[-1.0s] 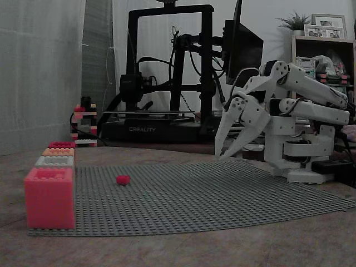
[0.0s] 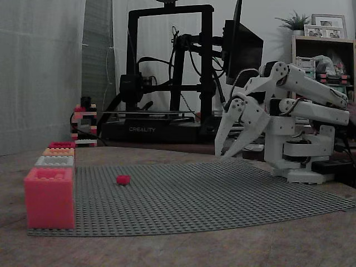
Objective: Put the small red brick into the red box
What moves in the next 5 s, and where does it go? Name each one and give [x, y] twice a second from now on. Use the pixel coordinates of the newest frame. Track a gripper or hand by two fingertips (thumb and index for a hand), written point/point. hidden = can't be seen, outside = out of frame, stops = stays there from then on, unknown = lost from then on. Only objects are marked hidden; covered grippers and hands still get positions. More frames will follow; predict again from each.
small red brick: [123, 180] [123, 180] [123, 180] [123, 180] [121, 179] [106, 161] [71, 117] hidden hidden hidden hidden
human hand on the left: outside [296, 97]/[292, 101] [293, 102]/[290, 107] [291, 109]/[288, 112] [291, 112]/[288, 115] [290, 107]/[286, 110] [284, 99]/[280, 101] outside [284, 86]/[279, 91] [300, 92]/[296, 97] outside
human hand on the right: outside [327, 83]/[323, 86] [323, 84]/[320, 88] [320, 85]/[316, 89] [318, 86]/[314, 90] [317, 86]/[313, 91] [314, 88]/[310, 94] [314, 88]/[310, 94] [320, 84]/[316, 89] [343, 87]/[338, 92] [352, 104]/[348, 109]
gripper: [219, 160]/[219, 160] [189, 131]/[189, 131] [141, 151]/[133, 149] [134, 174]/[123, 172] [129, 181]/[116, 179] [109, 166]/[103, 164] [69, 125]/[66, 120] [65, 136]/[62, 131] [67, 137]/[65, 134] [141, 129]/[141, 129] [216, 155]/[216, 155]

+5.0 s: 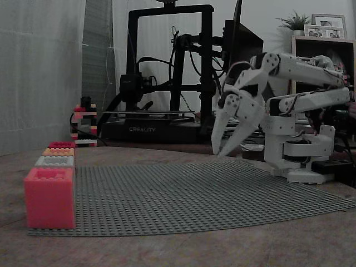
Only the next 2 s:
gripper: [216, 155]/[216, 155] [222, 161]/[222, 161] stops

